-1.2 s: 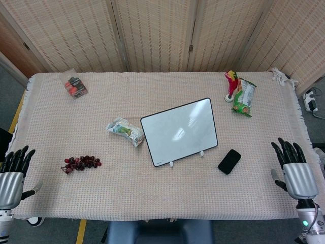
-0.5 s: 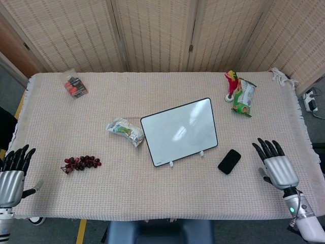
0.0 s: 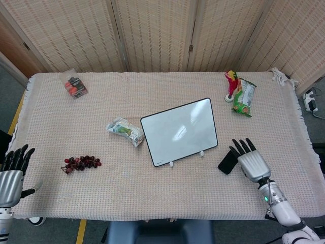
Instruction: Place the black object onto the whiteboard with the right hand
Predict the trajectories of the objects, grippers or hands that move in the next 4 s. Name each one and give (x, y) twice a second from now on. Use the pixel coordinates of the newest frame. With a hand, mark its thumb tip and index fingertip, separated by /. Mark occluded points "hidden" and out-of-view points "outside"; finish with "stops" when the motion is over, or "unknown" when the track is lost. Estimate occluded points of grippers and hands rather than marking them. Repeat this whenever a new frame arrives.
black whiteboard eraser: (230, 162) (230, 162) (231, 162) (226, 154) (212, 137) (201, 129) (196, 124) stops
right robot hand: (239, 166)/(230, 147) (231, 167)/(222, 150) (232, 166)/(225, 153) (230, 159)/(223, 145) (216, 143)/(208, 130) (206, 135)/(198, 121) (203, 133)/(195, 117) (227, 145)/(222, 123) (259, 159)/(256, 134)

